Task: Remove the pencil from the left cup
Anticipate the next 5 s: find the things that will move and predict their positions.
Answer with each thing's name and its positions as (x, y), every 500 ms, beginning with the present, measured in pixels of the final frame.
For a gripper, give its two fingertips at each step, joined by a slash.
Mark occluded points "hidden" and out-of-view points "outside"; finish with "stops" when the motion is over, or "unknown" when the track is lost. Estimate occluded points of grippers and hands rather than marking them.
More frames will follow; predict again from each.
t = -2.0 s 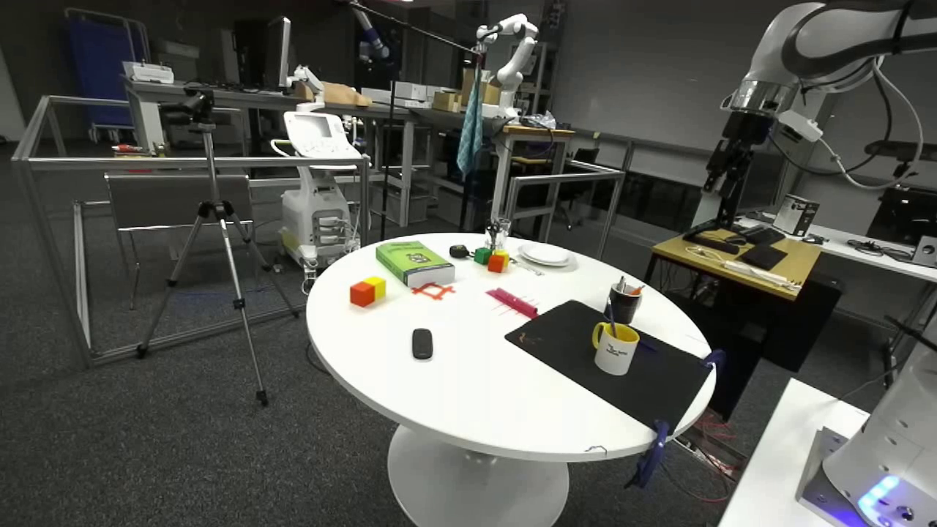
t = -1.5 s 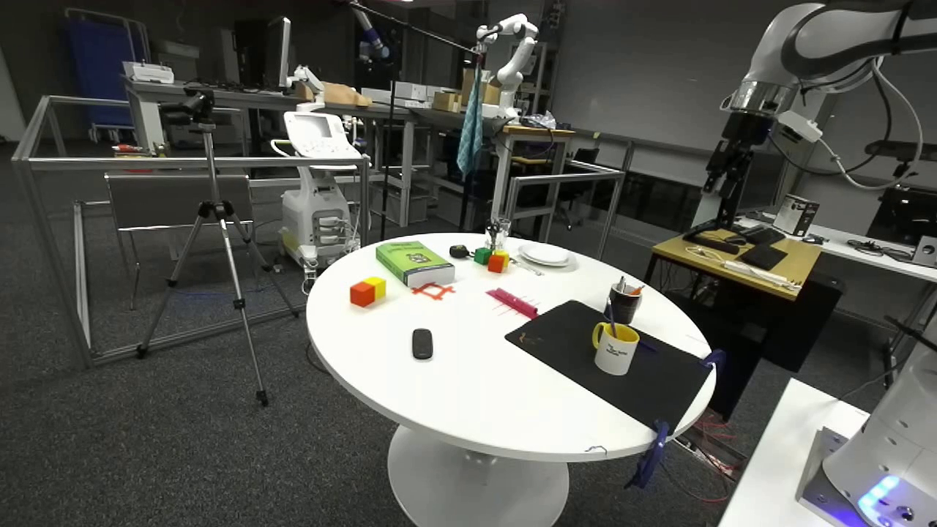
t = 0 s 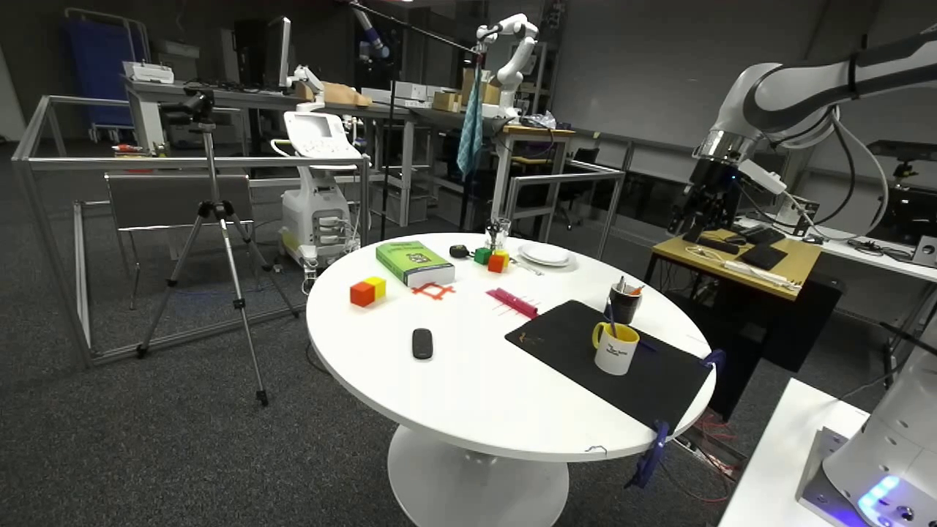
gripper: (690, 241)/(671, 236) (676, 263)/(656, 261) (673, 270)/(652, 269) (664, 273)/(642, 272) (656, 286)/(634, 286) (650, 289)/(629, 291) (650, 289)/(629, 291) (650, 293)/(628, 294) (637, 298)/(615, 300) (624, 302)/(602, 304) (614, 308)/(597, 311)

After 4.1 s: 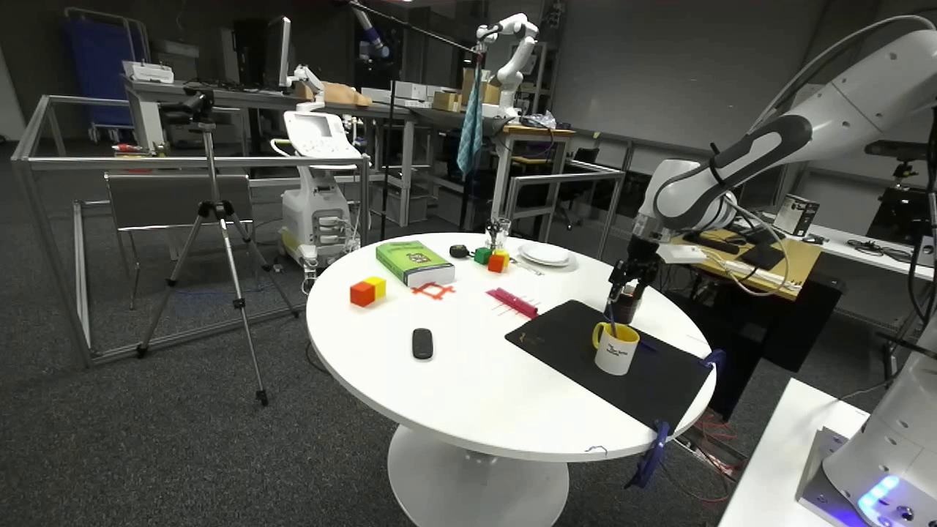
blue pencil: (613, 331) (613, 331) (613, 331) (613, 331) (613, 331) (612, 328) (611, 318) (618, 299) (627, 280) (639, 279) (638, 291)
gripper: (635, 298)/(613, 300) (623, 302)/(601, 305) (613, 309)/(597, 311) (603, 313)/(600, 314) (602, 313)/(600, 313) (601, 308)/(599, 308) (600, 295)/(599, 296) (606, 276)/(604, 276) (622, 257)/(620, 257) (636, 256)/(634, 256) (633, 270)/(631, 270)

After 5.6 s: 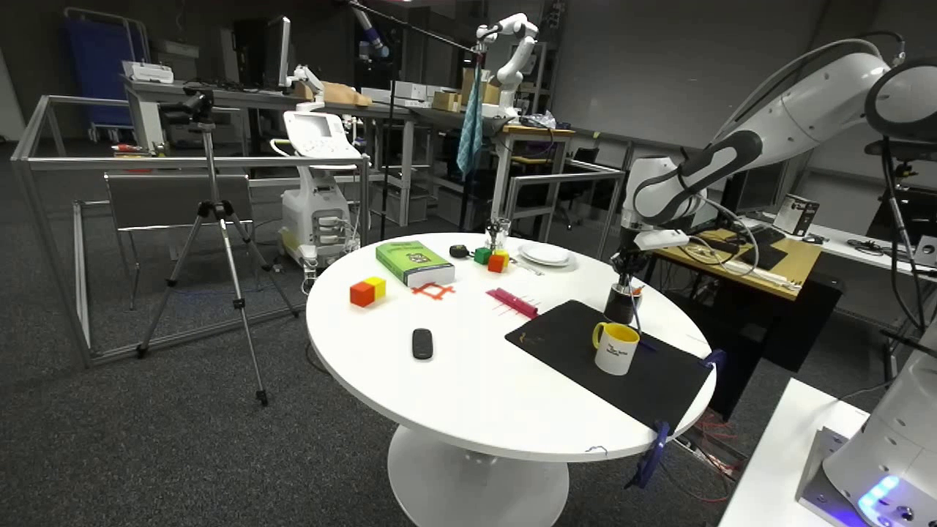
blue pencil: (632, 305) (628, 314) (630, 321) (632, 327) (632, 333) (632, 337) stops
gripper: (625, 286)/(623, 286) (618, 297)/(617, 297) (616, 306)/(615, 306) (619, 309)/(617, 309) (616, 313)/(614, 314) (615, 317)/(613, 317) (619, 313)/(605, 320) (619, 303)/(597, 313) (616, 290)/(594, 299) (617, 278)/(594, 284) (618, 276)/(594, 279)

